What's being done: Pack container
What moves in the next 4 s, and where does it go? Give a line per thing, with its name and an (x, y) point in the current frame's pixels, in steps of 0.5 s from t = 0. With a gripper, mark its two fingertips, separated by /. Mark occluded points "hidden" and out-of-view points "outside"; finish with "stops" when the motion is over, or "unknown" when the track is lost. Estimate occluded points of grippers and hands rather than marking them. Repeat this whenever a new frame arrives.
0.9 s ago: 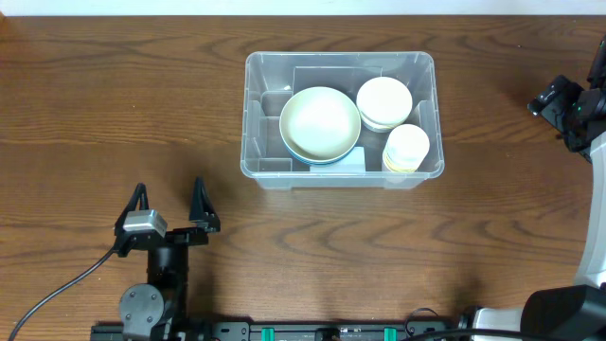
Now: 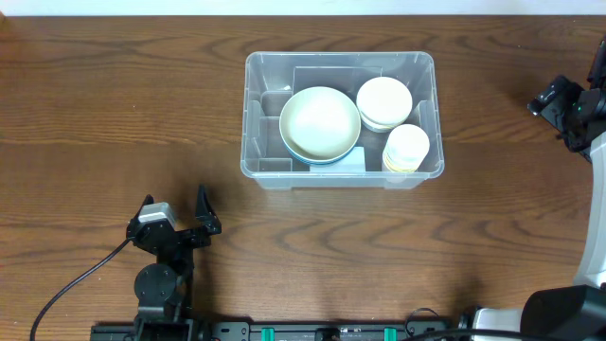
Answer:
robot's right gripper: (546, 106)/(588, 143) (546, 105)/(589, 143) (537, 103)/(580, 139) (476, 60)/(531, 86) (491, 123)/(541, 134) (451, 179)/(503, 178) (440, 191)/(490, 190) stops

